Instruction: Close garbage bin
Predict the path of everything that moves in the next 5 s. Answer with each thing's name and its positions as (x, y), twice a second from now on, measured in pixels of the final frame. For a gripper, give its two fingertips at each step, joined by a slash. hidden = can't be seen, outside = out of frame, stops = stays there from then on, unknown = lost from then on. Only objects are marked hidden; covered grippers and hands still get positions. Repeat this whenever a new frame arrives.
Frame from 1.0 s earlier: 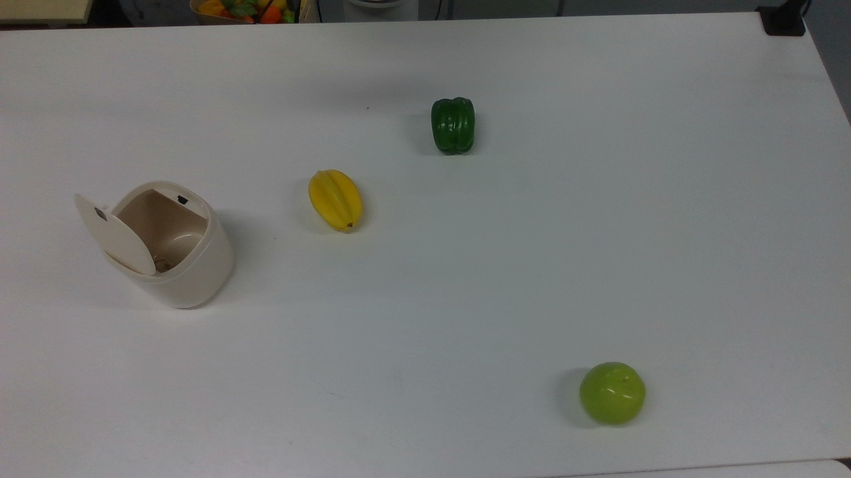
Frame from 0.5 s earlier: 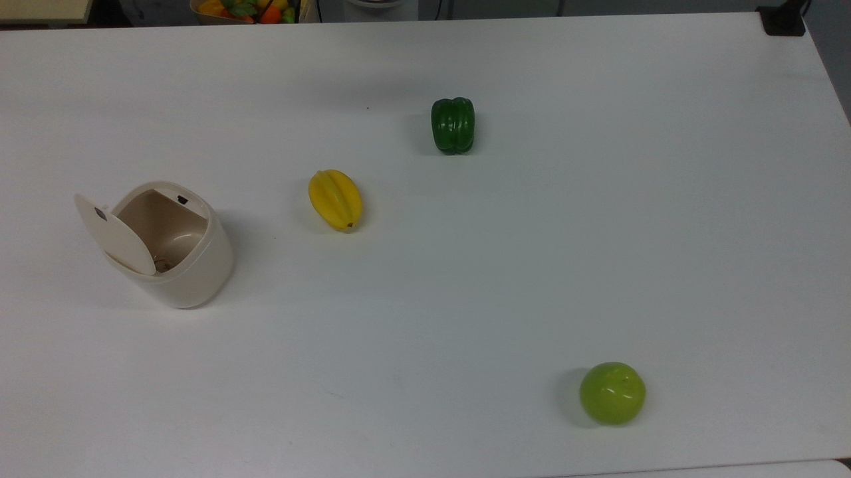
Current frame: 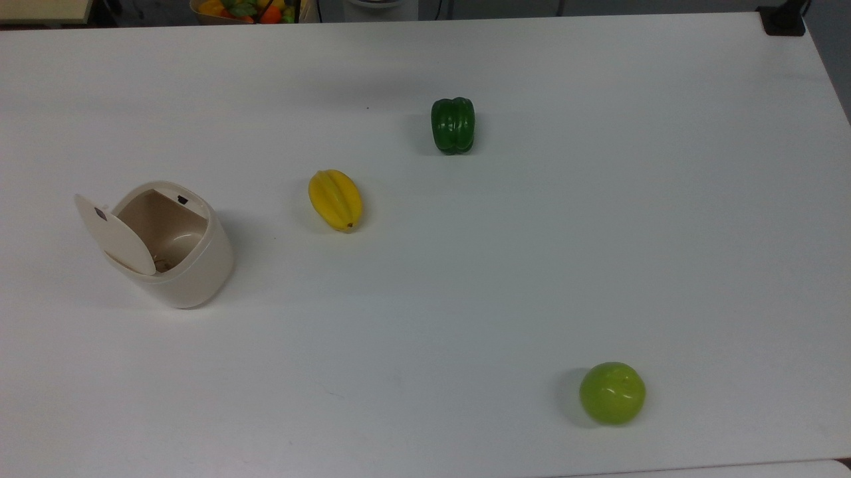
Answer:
cream garbage bin lid: (116, 236) (116, 236) (116, 236) (116, 236) (116, 236) (116, 236) (116, 236) (116, 236) (117, 236) (124, 235) (139, 230)
gripper: outside/(287, 1) outside/(287, 2) (191, 15)/(234, 27) (191, 38)/(200, 40) (126, 67)/(129, 68) (79, 102)/(81, 104) (51, 153)/(53, 155) (43, 188)/(45, 190) (69, 206)/(72, 209) (73, 208)/(76, 210) (110, 202)/(113, 204)

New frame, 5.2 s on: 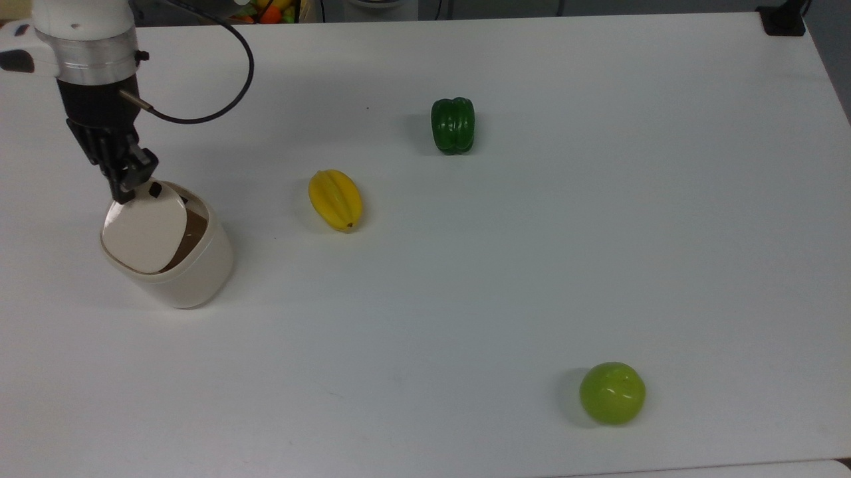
gripper: (124, 199)/(128, 201) (154, 201)/(158, 203) (169, 206)/(172, 208) (179, 209)/(183, 211) (180, 210)/(183, 212) (177, 210)/(181, 212) (148, 187)/(155, 191) (171, 126)/(182, 132) (215, 94)/(245, 105) (265, 26)/(333, 41) (281, 2)/(351, 11)

